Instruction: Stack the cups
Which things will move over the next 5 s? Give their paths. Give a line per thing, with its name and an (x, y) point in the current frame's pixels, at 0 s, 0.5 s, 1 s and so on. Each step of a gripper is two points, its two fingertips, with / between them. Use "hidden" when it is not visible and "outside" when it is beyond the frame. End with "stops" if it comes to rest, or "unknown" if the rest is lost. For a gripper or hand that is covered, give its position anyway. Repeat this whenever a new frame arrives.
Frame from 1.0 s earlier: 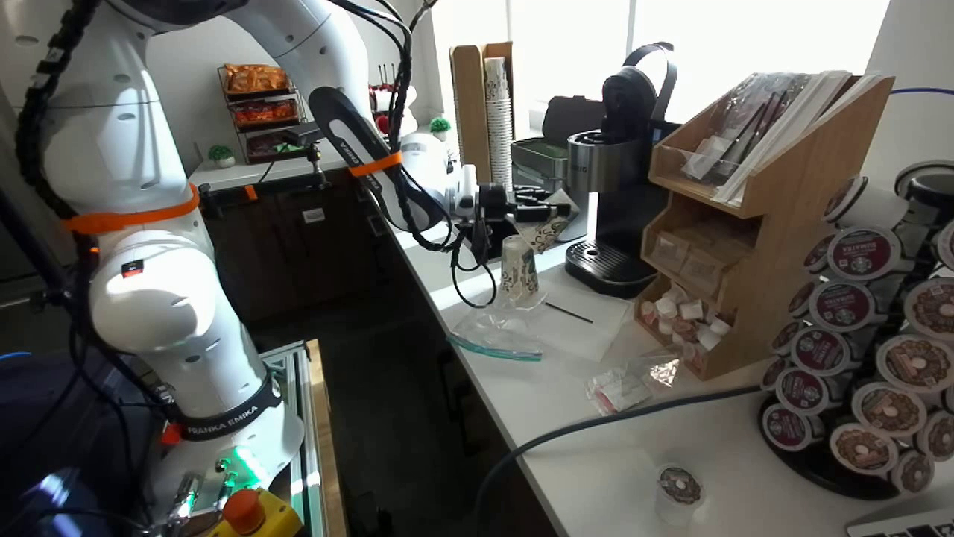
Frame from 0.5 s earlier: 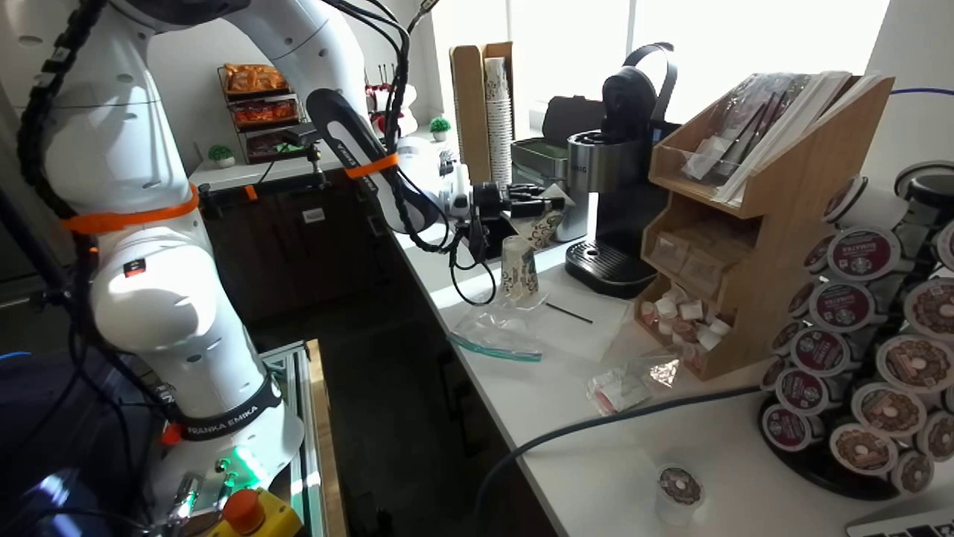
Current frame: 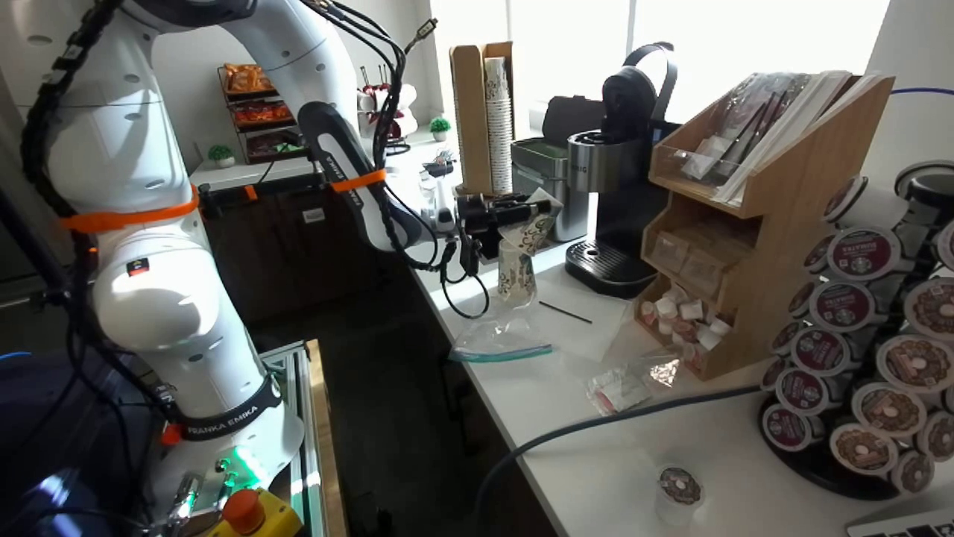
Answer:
patterned paper cup: (532, 222) (529, 225) (526, 228) (523, 229) (519, 230) (518, 231) (517, 228) (516, 227) (515, 229) (511, 241) (510, 261)
clear zip bag: (501, 327) (503, 330) (505, 334) (507, 334) (508, 334) (508, 334) (509, 334) (511, 334) (513, 334) stops
gripper: (550, 204)/(545, 198) (544, 209)/(540, 203) (539, 209)/(536, 203) (533, 207)/(530, 202) (529, 208)/(526, 203) (528, 210)/(525, 206) (528, 209)/(526, 205) (523, 207)/(521, 203) (520, 208)/(520, 204) (518, 205)/(518, 197) (514, 197)/(515, 188)

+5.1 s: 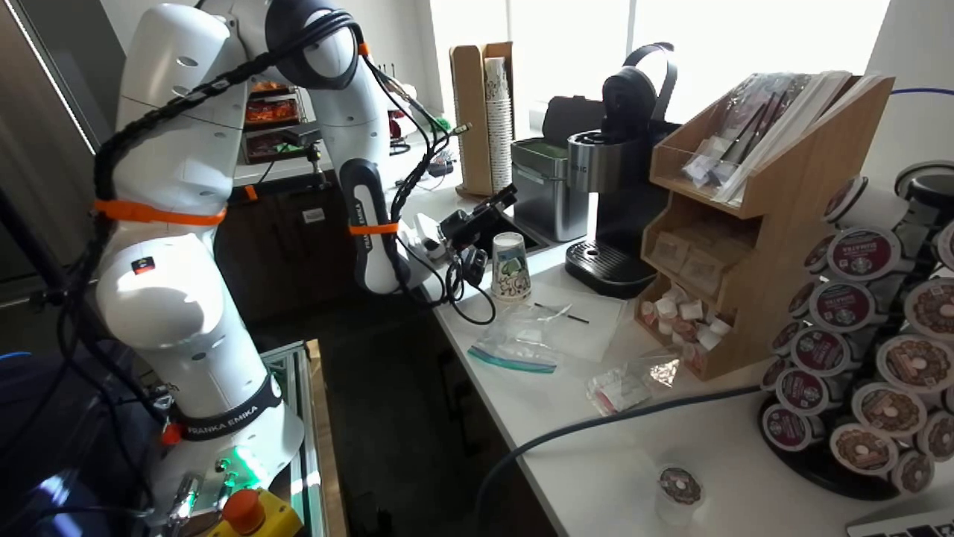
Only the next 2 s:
gripper: (514, 196)/(515, 187) (516, 188)/(522, 177) (532, 184)/(536, 171) (543, 184)/(545, 166) (542, 193)/(551, 166)

